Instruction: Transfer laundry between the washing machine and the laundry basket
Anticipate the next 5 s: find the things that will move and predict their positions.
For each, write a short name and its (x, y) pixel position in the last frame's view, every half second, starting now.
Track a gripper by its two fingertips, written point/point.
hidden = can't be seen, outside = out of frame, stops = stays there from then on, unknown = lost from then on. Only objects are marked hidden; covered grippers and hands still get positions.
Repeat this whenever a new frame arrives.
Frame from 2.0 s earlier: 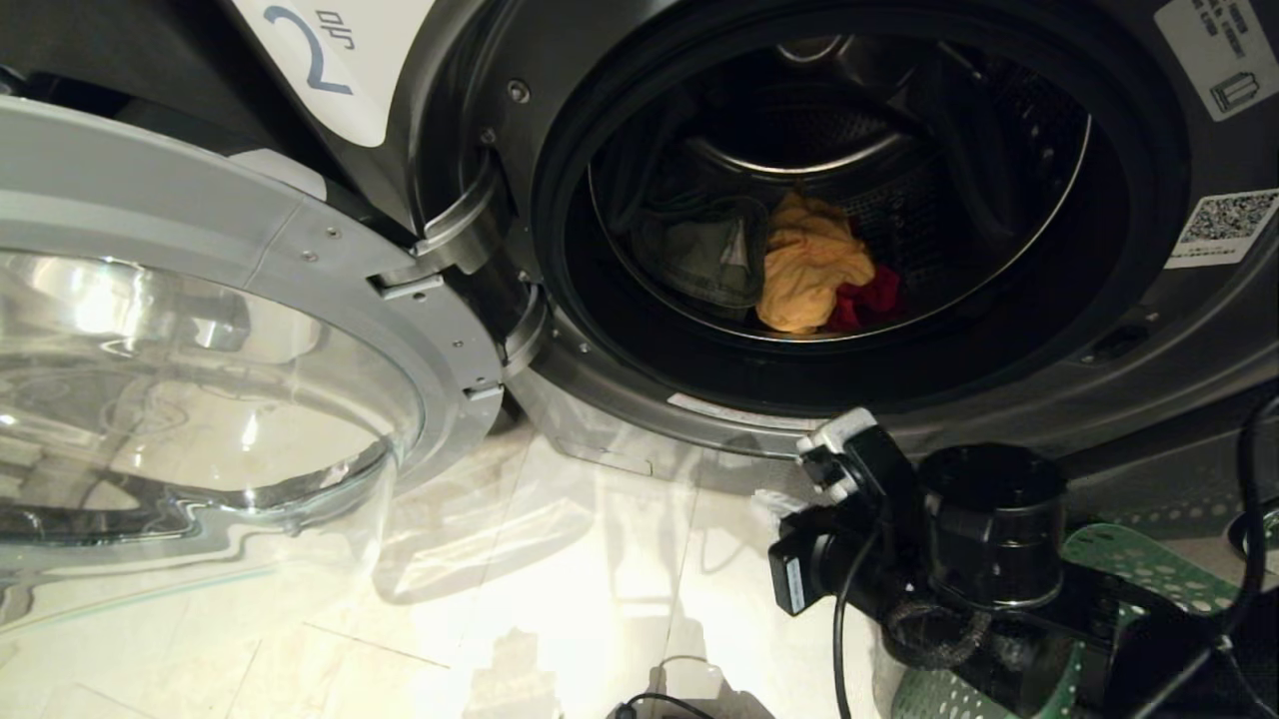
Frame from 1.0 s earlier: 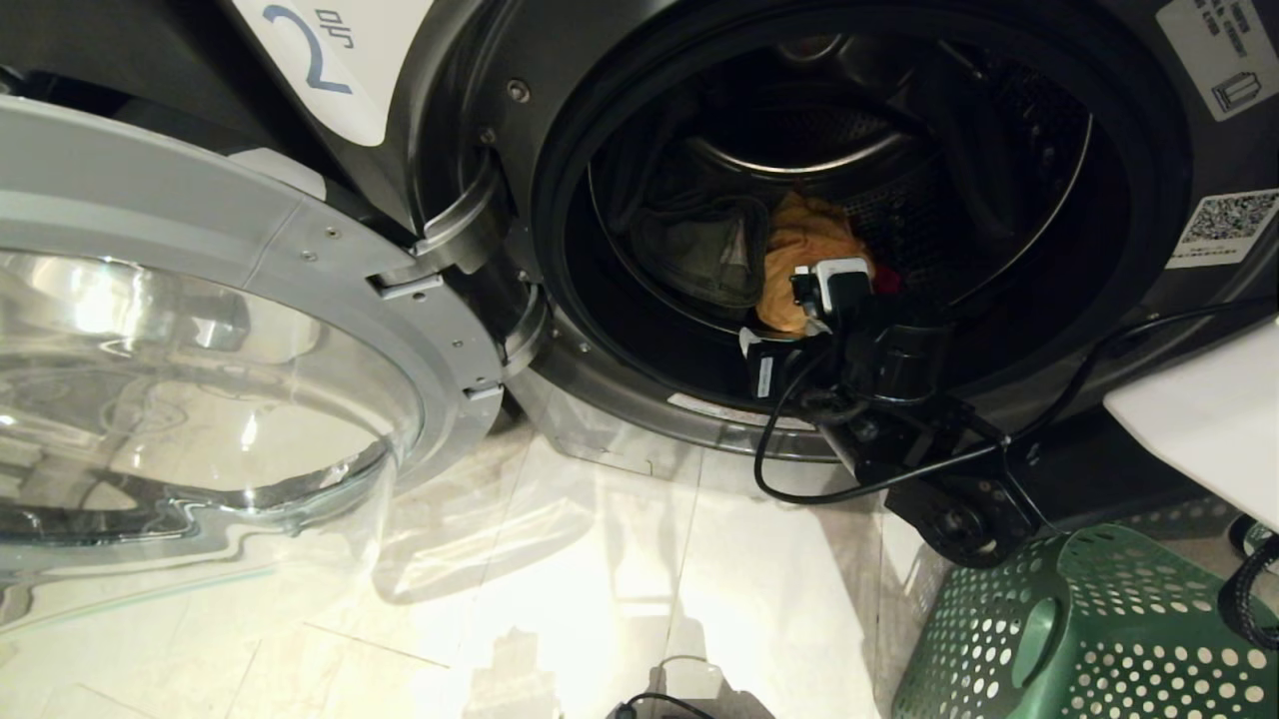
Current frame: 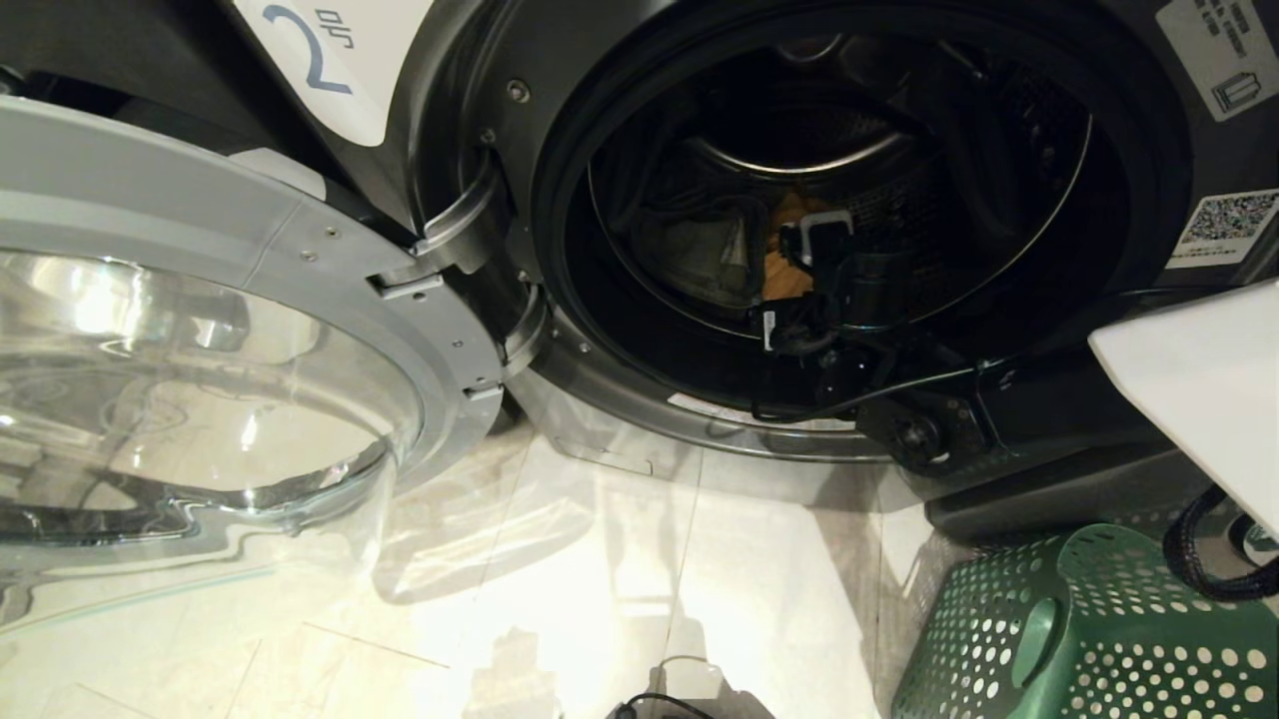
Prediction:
yellow garment: (809, 262) (809, 262) (809, 262) (809, 262) (809, 262) (811, 262) (811, 259) (813, 253) (823, 248) (849, 239) (909, 237)
red garment: (859, 298) (859, 298) (859, 298) (859, 298) (859, 298) (859, 298) (858, 296) (842, 294) (806, 294) (809, 300) (842, 325)
robot's right gripper: (759, 295)/(850, 288) (767, 278)/(862, 269) (763, 303)/(856, 290) (781, 303)/(869, 298) (767, 317)/(850, 317) (778, 308)/(824, 309) (798, 303)/(803, 303) (808, 274)/(813, 274) (801, 251)/(808, 251) (862, 229)/(869, 230) (958, 211)/(967, 212)

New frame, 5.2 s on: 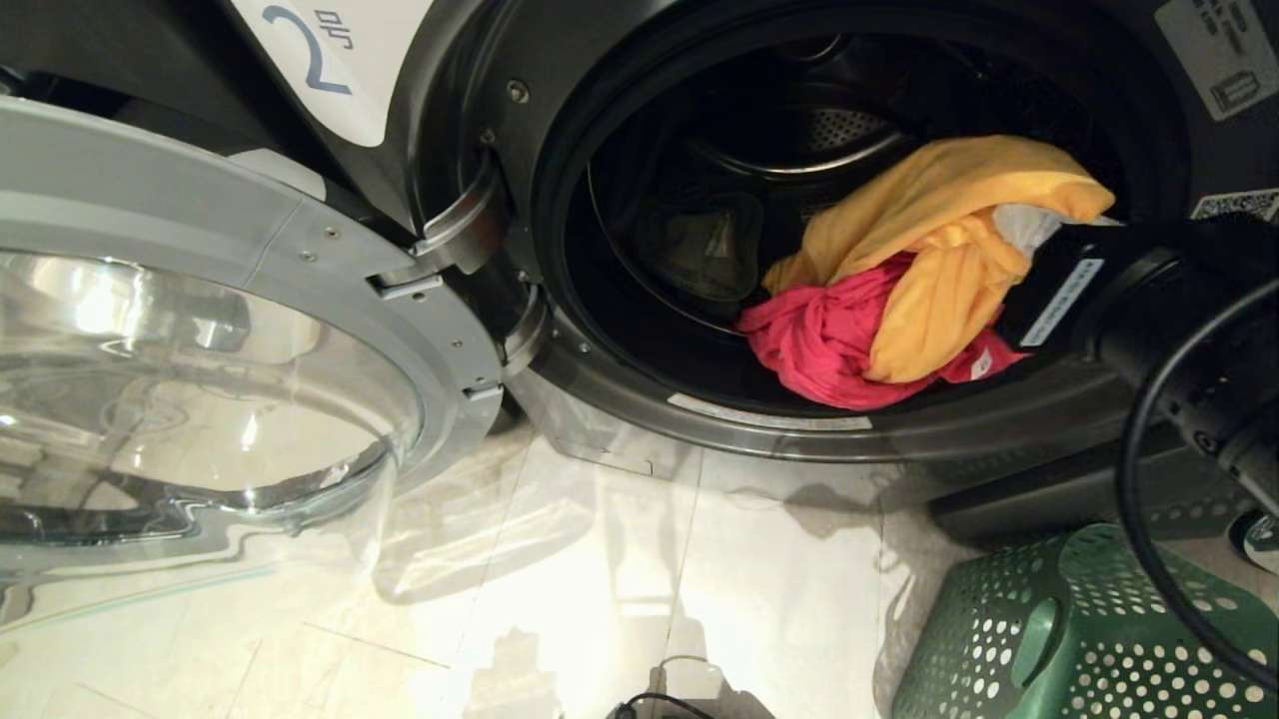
yellow garment: (939, 238) (1033, 264) (1076, 306) (1100, 352) (1119, 393) (1137, 433) (1155, 473) (1161, 462) (1183, 465) (1193, 475) (1203, 485)
red garment: (857, 337) (901, 375) (939, 414) (981, 453) (1032, 496) (1086, 540) (1139, 583) (1143, 566) (1167, 555) (1178, 549) (1189, 543)
robot's right gripper: (1011, 205)/(1021, 206) (1143, 219)/(1153, 219) (1255, 286)/(1265, 284) outside outside outside stops

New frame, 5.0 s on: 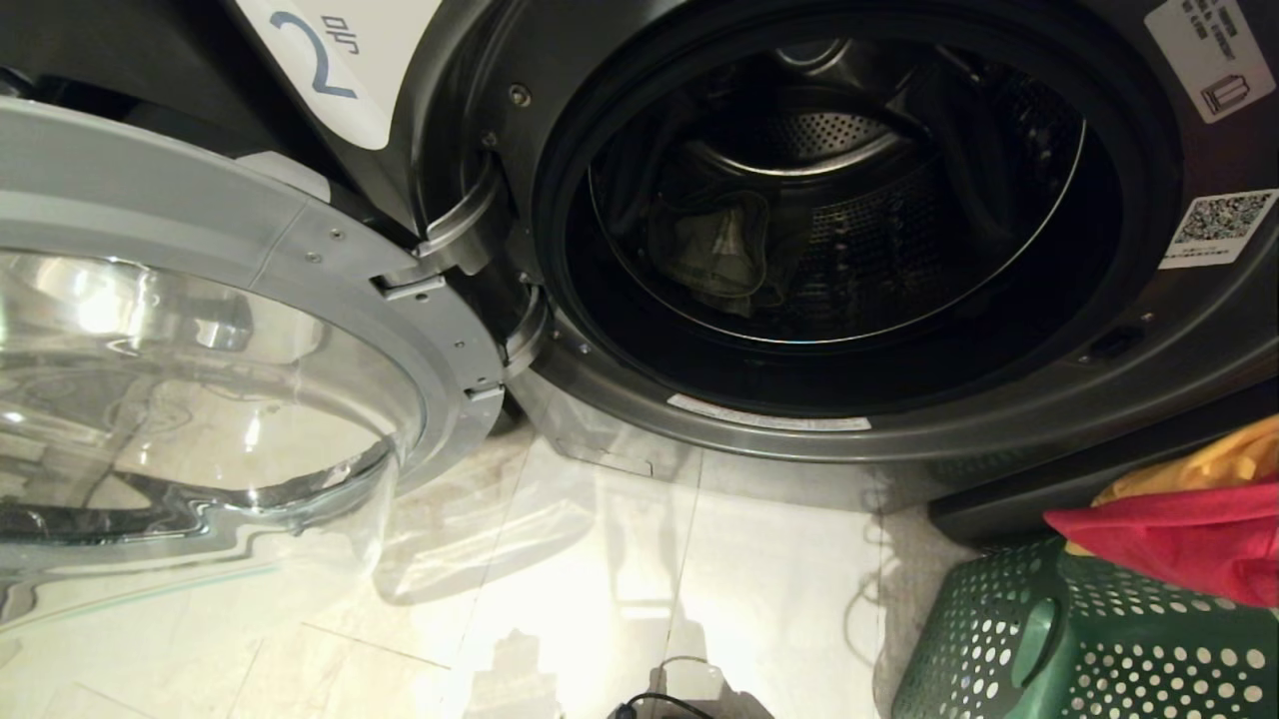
yellow garment: (1203, 485) (1203, 533) (1203, 581) (1204, 630) (1206, 677) (1202, 664) (1198, 659) (1193, 665) (1176, 661) (1125, 661) (1074, 661)
red garment: (1189, 543) (1195, 567) (1201, 590) (1202, 620) (1187, 666) (1160, 675) (1133, 683) (1114, 688) (1094, 684) (1061, 679) (1028, 674)
robot's right gripper: outside outside outside outside outside outside outside outside outside outside (1217, 687)/outside

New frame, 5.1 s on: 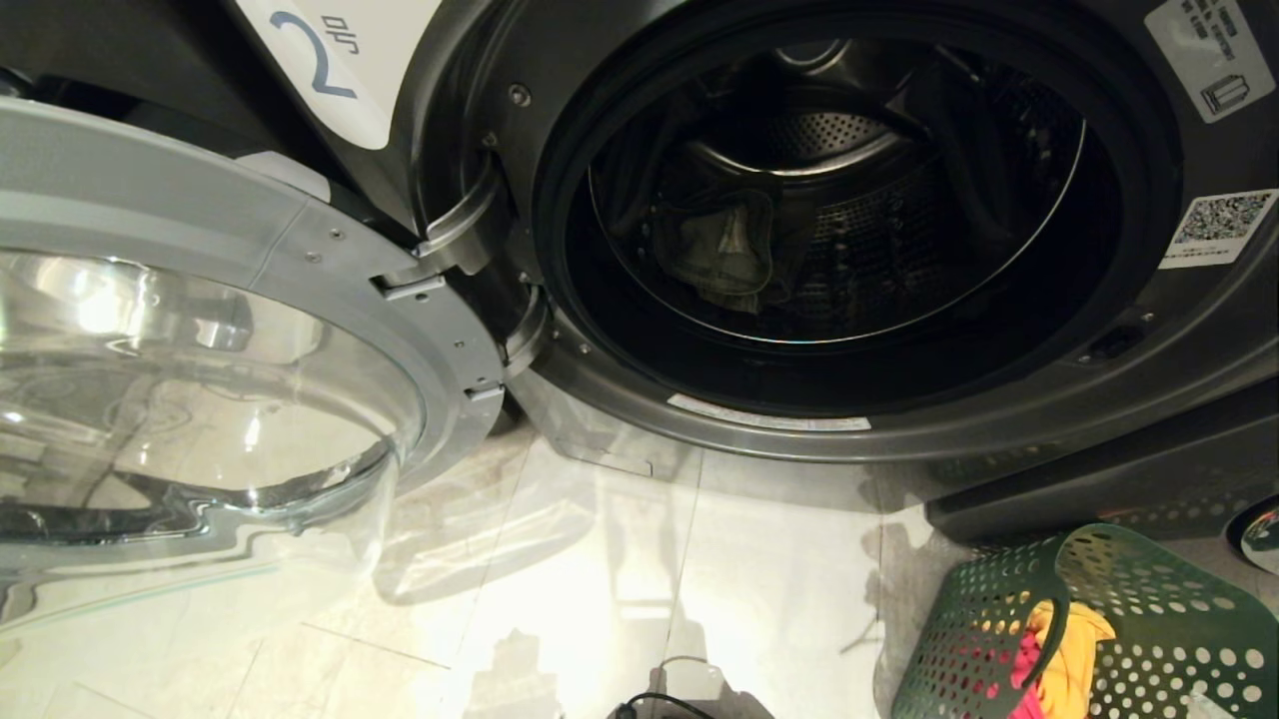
robot's right gripper: (1201, 692)/outside (1123, 710)/(1246, 647) (990, 679)/(1081, 585) (852, 560)/(943, 487) (753, 438)/(849, 395) (722, 345)/(816, 327) (736, 306)/(822, 302) (729, 269)/(815, 279) (724, 257)/(805, 274) (726, 278)/(804, 294) (723, 282)/(800, 298)

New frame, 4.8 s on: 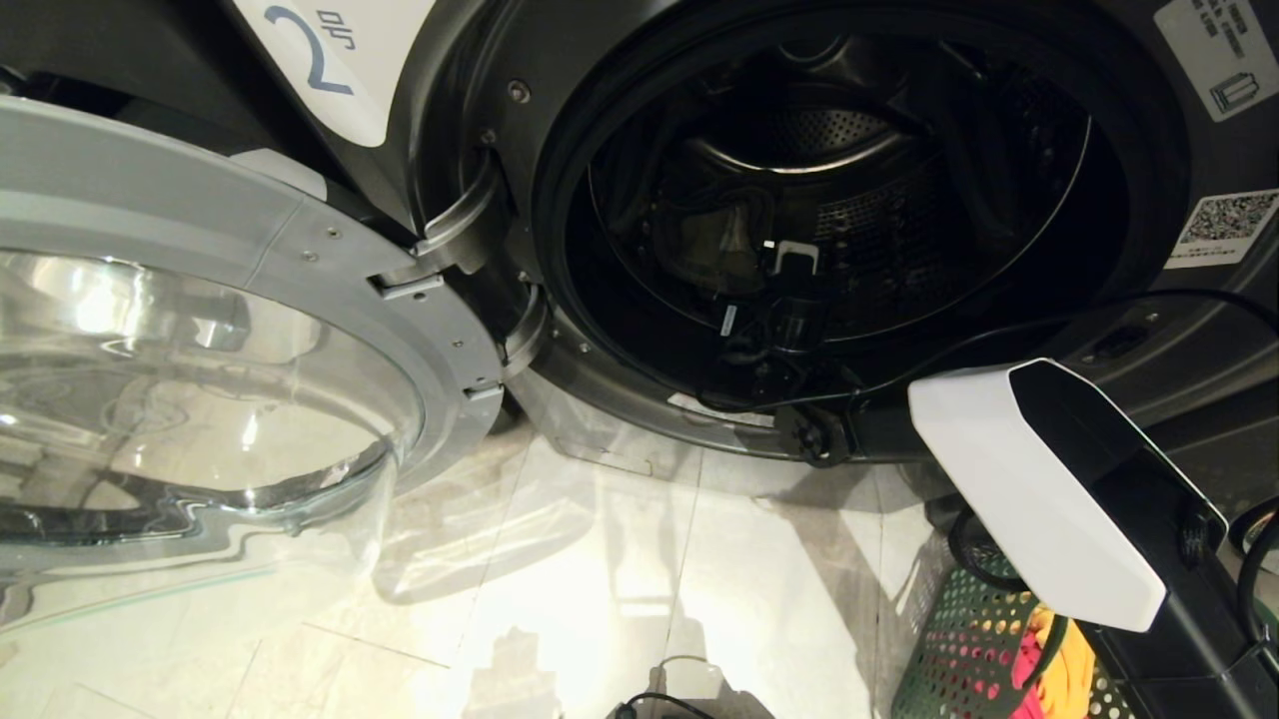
dark olive garment: (715, 250) (715, 250) (715, 250) (715, 250) (715, 250) (715, 250) (715, 250) (715, 250) (716, 231) (719, 206) (719, 206)
robot's right gripper: (725, 281)/(802, 297) (721, 283)/(798, 299) (720, 294)/(796, 311) (742, 276)/(821, 298) (746, 256)/(827, 281) (740, 247)/(822, 270) (736, 245)/(817, 267) (731, 219)/(817, 239) (726, 221)/(811, 241) (728, 213)/(814, 234) (730, 231)/(812, 250)

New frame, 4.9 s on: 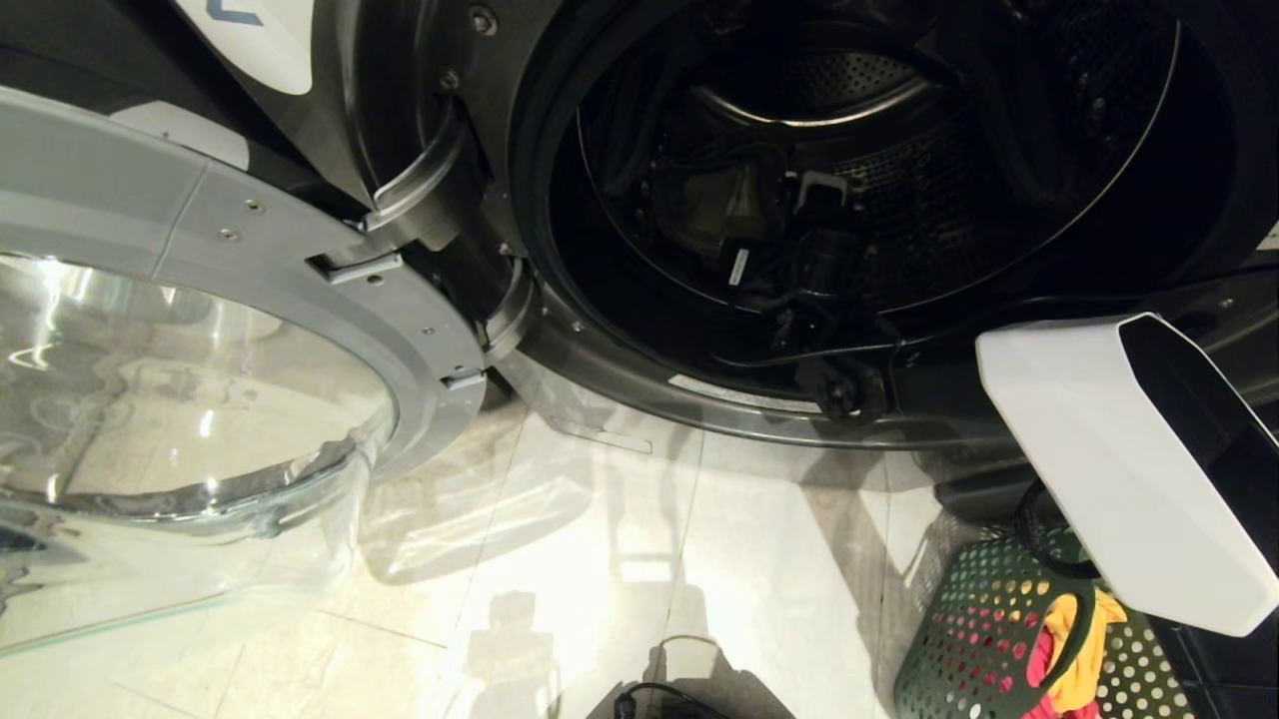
robot's right gripper: (731, 226)/(814, 246) (719, 251)/(799, 266) (710, 250)/(789, 263) (706, 241)/(784, 253) (706, 222)/(783, 234) (703, 222)/(779, 231) (703, 228)/(778, 237) (718, 239)/(766, 244) (744, 243)/(746, 243) (745, 241)/(748, 242) (752, 232)/(755, 233)

